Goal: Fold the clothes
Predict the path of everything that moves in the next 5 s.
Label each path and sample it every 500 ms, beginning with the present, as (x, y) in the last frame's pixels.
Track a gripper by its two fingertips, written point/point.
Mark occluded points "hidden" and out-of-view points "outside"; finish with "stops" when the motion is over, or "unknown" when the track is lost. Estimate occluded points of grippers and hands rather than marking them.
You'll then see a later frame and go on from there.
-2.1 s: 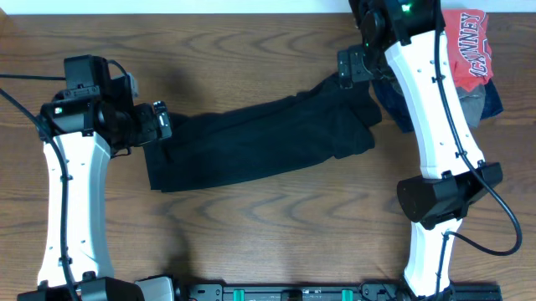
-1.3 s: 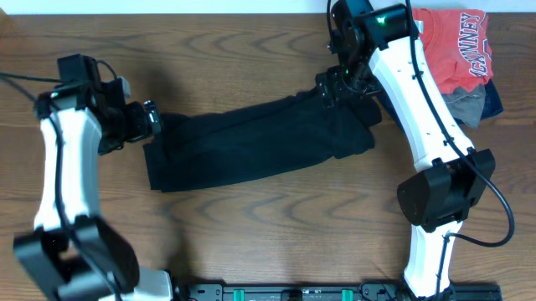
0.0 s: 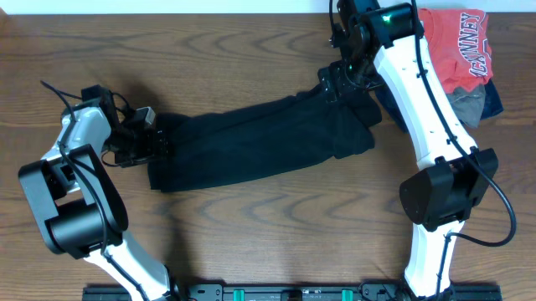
black garment: (264, 140) (264, 142) (261, 143) (246, 140) (275, 136) (276, 136) (276, 136) (275, 135) (273, 133) (271, 131) (259, 134)
robot's left gripper: (151, 159)/(174, 155) (172, 155)/(173, 155) (143, 153)/(144, 153) (144, 144)/(144, 144) (210, 118)/(211, 118) (231, 126)/(267, 128) (204, 111)/(244, 112) (151, 111)/(195, 109) (128, 114)/(172, 109) (117, 117)/(162, 110) (118, 117)/(162, 110)
robot's right gripper: (328, 96)/(370, 86) (328, 96)/(369, 85) (317, 110)/(354, 103) (320, 110)/(357, 104) (329, 106)/(367, 102) (334, 102)/(372, 100) (330, 100)/(362, 100) (336, 114)/(347, 114) (345, 111)/(345, 111) (331, 86)/(331, 86) (239, 103)/(239, 103)

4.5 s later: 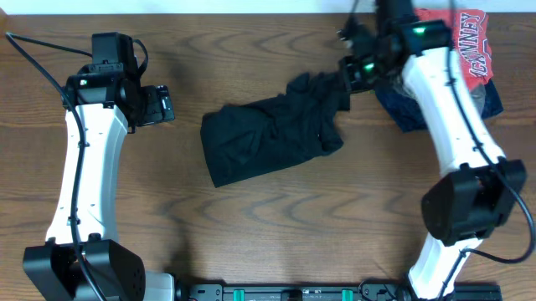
black garment: (271, 131) (259, 134) (247, 137) (237, 140) (239, 140) (241, 140) (264, 129) (279, 122) (279, 122) (281, 121) (306, 88)
robot's left gripper: (117, 117)/(162, 110) (118, 117)/(162, 110) (101, 121)/(146, 111) (100, 118)/(144, 108) (91, 119)/(135, 107) (59, 121)/(102, 102) (65, 124)/(107, 104) (67, 124)/(108, 103) (68, 124)/(109, 103) (68, 125)/(109, 105) (71, 127)/(112, 107)
robot's right gripper: (331, 86)/(331, 86) (239, 103)/(239, 103) (202, 135)/(202, 135) (178, 165)/(187, 153) (218, 142)/(246, 121) (245, 149)/(273, 132) (279, 128)/(309, 110) (276, 115)/(305, 89) (257, 163)/(276, 134) (268, 146)/(272, 138) (303, 87)/(303, 86)

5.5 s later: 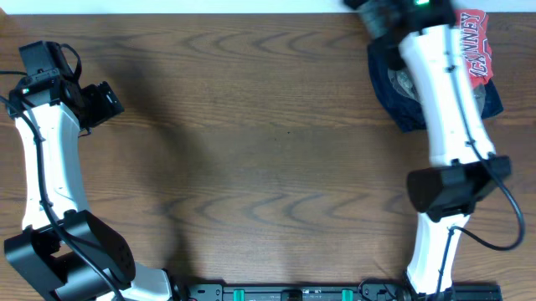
black garment: (402, 30) (519, 42) (498, 38) (452, 36) stops
robot's right gripper: (401, 3)/(401, 2) outside (496, 10)/(496, 10) (392, 39)/(417, 30) (374, 29)/(419, 15) (378, 9)/outside (378, 38)/(435, 13) (398, 116)/(450, 105) (380, 169)/(425, 159) (378, 174)/(422, 164) (378, 174)/(422, 164)

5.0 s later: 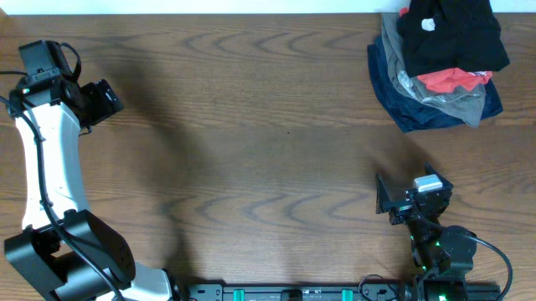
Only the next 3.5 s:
robot's left gripper: (71, 125)/(111, 105) (68, 81)/(118, 65) (136, 140)/(183, 144) (159, 165)/(201, 171) stops

